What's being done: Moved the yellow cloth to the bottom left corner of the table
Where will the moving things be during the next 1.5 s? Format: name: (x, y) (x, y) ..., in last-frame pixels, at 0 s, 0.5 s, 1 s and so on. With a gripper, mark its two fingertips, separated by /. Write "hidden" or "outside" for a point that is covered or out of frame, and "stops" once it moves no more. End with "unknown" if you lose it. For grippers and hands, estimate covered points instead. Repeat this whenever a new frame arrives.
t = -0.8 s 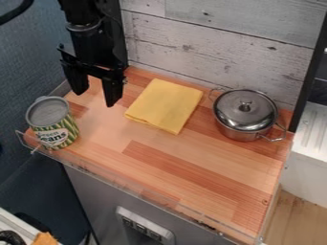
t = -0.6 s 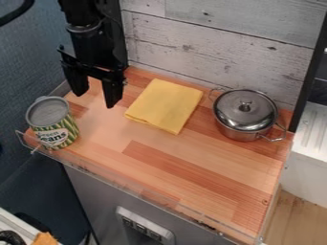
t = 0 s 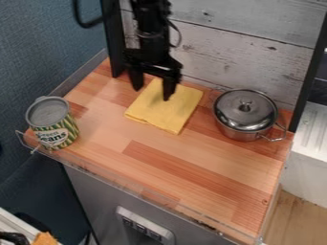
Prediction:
yellow cloth: (165, 105) (165, 105) (143, 124) (116, 145)
black robot gripper: (137, 90)/(167, 100) (149, 100)/(175, 109) (129, 119)/(155, 130) (99, 142)/(126, 155)

